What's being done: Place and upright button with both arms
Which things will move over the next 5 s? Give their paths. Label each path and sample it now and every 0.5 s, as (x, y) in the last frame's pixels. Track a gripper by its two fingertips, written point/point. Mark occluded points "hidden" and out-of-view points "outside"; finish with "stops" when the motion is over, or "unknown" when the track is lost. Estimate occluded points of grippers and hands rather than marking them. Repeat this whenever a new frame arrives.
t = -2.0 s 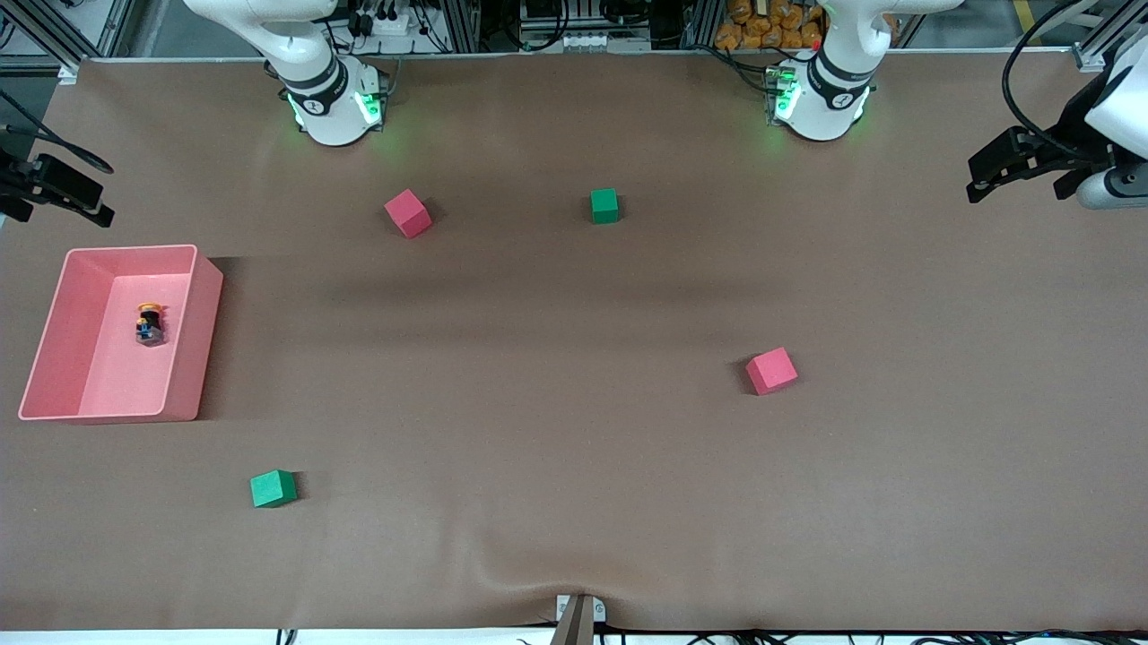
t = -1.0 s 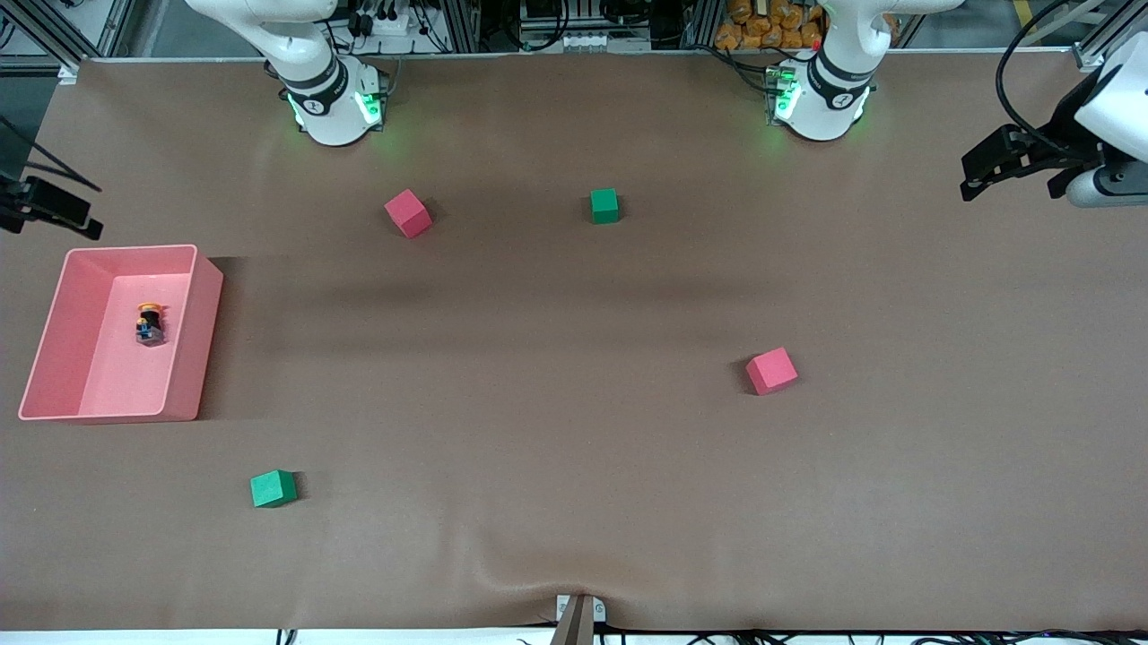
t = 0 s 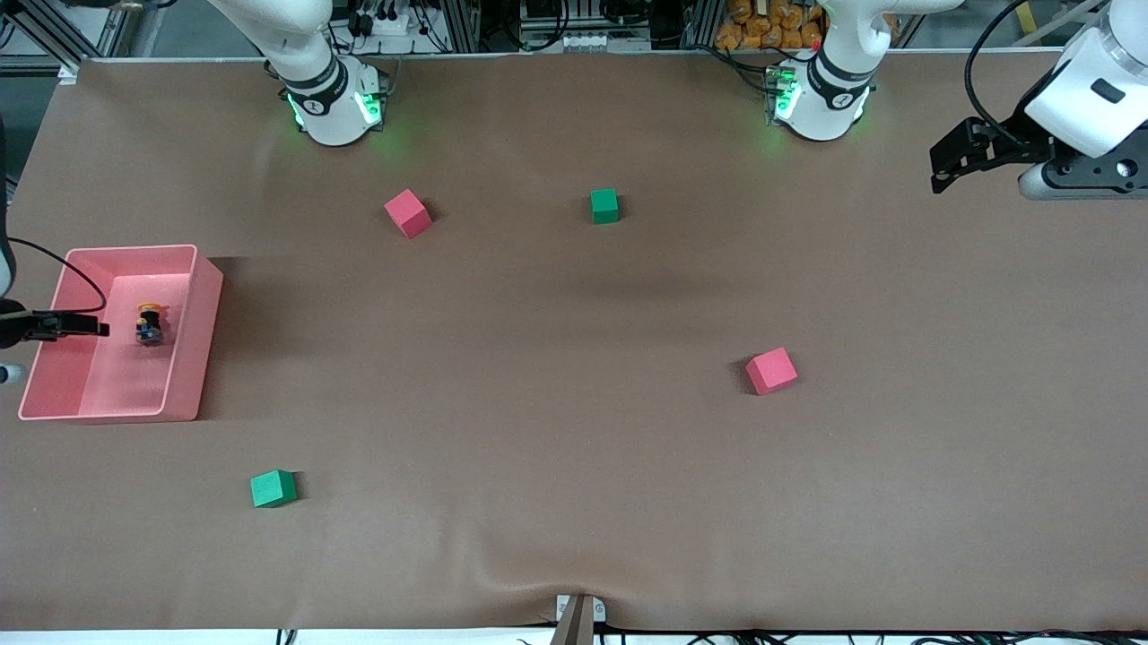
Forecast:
black push button with orange cap: (149, 324) (149, 324) (149, 324) (147, 326) (119, 326) (194, 327) (322, 330) (458, 331) (554, 326) stops
robot's left gripper: (937, 187)/(1017, 187) (931, 195)/(1010, 194) (929, 196)/(1008, 195) (928, 196)/(1007, 196) (928, 196)/(1006, 196) (925, 198)/(1002, 197) (904, 216)/(977, 216) (866, 250)/(933, 253) (826, 271)/(887, 276) (797, 276)/(854, 280) (723, 279)/(778, 277)
robot's right gripper: (54, 334)/(103, 329) (96, 337)/(140, 330) (123, 333)/(163, 327) (141, 334)/(156, 332) (112, 336)/(128, 333) (136, 332)/(154, 329) (315, 342)/(333, 339) (467, 345)/(484, 340) (543, 340)/(558, 335) (532, 344)/(565, 338) (507, 336)/(558, 332)

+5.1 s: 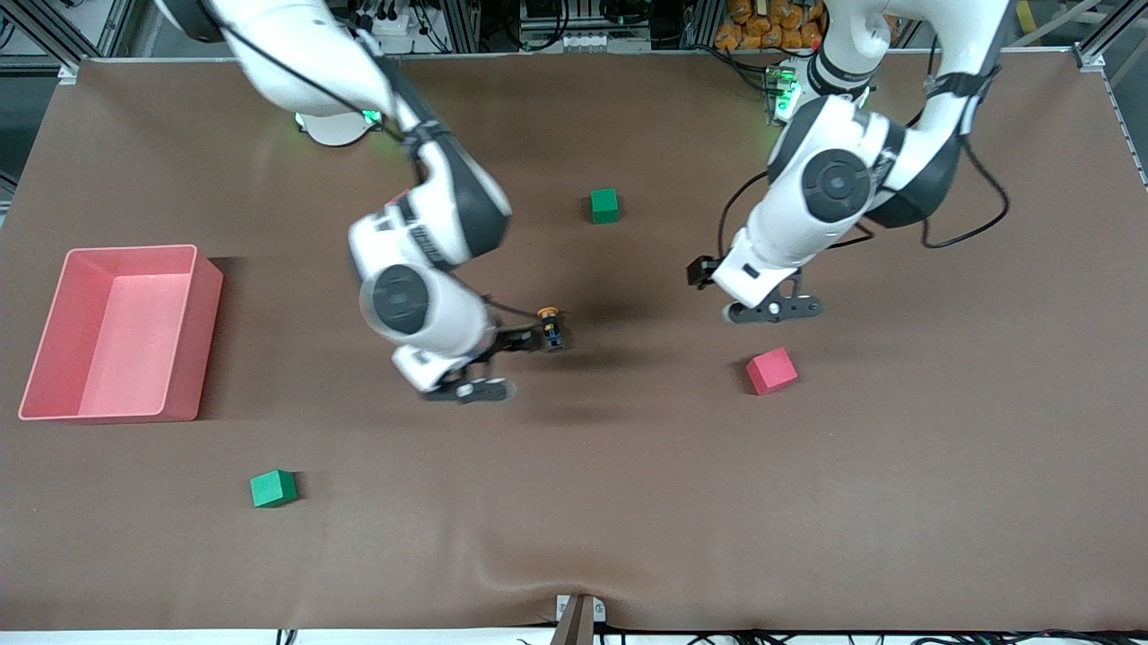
black push button with orange cap: (553, 328) (553, 328) (553, 328) (553, 328) (553, 328) (553, 328) (553, 328) (553, 328) (549, 328) (535, 326) (520, 320)
robot's left gripper: (702, 284)/(756, 280) (621, 294)/(668, 285) (586, 313)/(627, 309) (544, 320)/(582, 314) (539, 330)/(576, 322) (542, 332)/(576, 325) (538, 336)/(570, 330) (538, 338)/(568, 333) (546, 339)/(562, 336) (534, 337)/(549, 331) (520, 332)/(530, 319)
robot's right gripper: (479, 347)/(531, 345) (298, 383)/(351, 389) (125, 321)/(186, 334) (38, 232)/(102, 250) (48, 223)/(117, 236) (29, 211)/(102, 226) stops

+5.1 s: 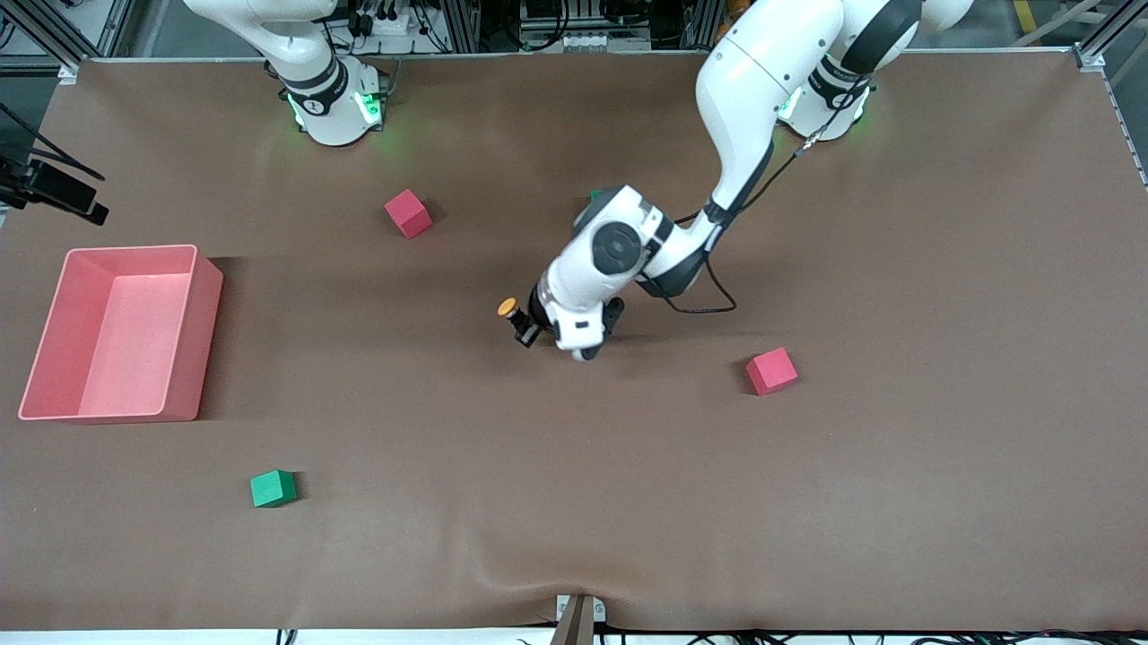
black push button with orange cap: (518, 319) (530, 337) (540, 352) (546, 355) (553, 358) stops
robot's left gripper: (520, 334)/(528, 321) (529, 358)/(534, 342) (545, 368)/(547, 352) (550, 377)/(552, 350) (553, 393)/(557, 347) (569, 390)/(587, 345) (625, 330)/(668, 295) (742, 258)/(808, 242) (856, 230)/(932, 221) (951, 215)/(1031, 203) (976, 198)/(1057, 186)
robot's right gripper: (30, 202)/(102, 217) (30, 200)/(102, 215) (30, 200)/(102, 215) (30, 200)/(102, 215) (30, 200)/(102, 215) (26, 199)/(98, 215) (25, 200)/(97, 215) (24, 204)/(96, 220) (24, 212)/(96, 226) (32, 221)/(104, 233) (34, 228)/(104, 239)

